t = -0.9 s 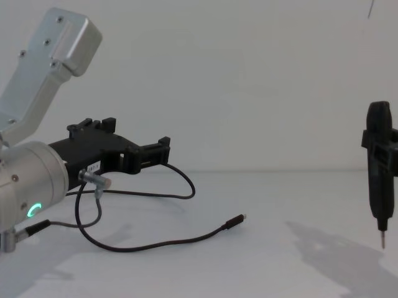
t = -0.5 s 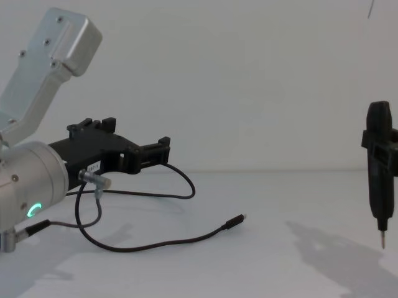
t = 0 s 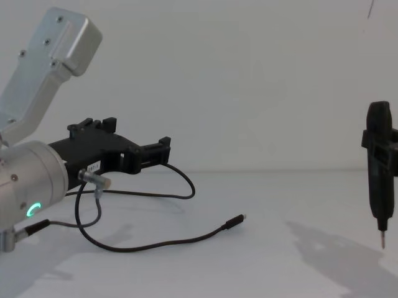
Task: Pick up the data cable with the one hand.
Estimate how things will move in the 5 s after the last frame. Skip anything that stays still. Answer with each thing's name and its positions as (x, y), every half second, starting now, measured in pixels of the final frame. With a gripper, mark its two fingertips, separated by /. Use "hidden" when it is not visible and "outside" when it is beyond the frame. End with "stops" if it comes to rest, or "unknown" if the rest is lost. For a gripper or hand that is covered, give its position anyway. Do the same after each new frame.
black data cable: (152, 204) (152, 204) (152, 204) (152, 204) (152, 204) (152, 204) (153, 205) (155, 206) (156, 208) (157, 207) (154, 194)
left gripper: (167, 145)/(111, 125) (177, 159)/(127, 137) (184, 195)/(144, 170) (187, 211)/(152, 187) (198, 222)/(167, 198) (200, 231)/(170, 207) (201, 235)/(178, 216) (202, 238)/(187, 225) (204, 242)/(196, 235) (204, 240)/(200, 236) (198, 218)/(195, 214)

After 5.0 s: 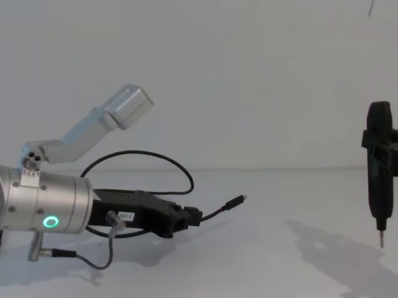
black data cable: (154, 194) (150, 191) (149, 189) stops
black voltage tester pen: (381, 166) (381, 166) (361, 136) (331, 99) (285, 53) (264, 63) (257, 88) (261, 106) (260, 103) (258, 100) (256, 97)
left gripper: (198, 218)/(195, 214) (195, 208)/(192, 204) (195, 203)/(191, 199) (195, 200)/(191, 196) stops
right gripper: (367, 139)/(385, 136) (367, 139)/(385, 136) (350, 109)/(369, 107) (323, 71)/(342, 72) (282, 21)/(298, 26) (261, 31)/(277, 35) (252, 61)/(268, 64) (254, 81)/(270, 82) (254, 77)/(269, 78) (253, 74)/(269, 75) (250, 70)/(266, 72)

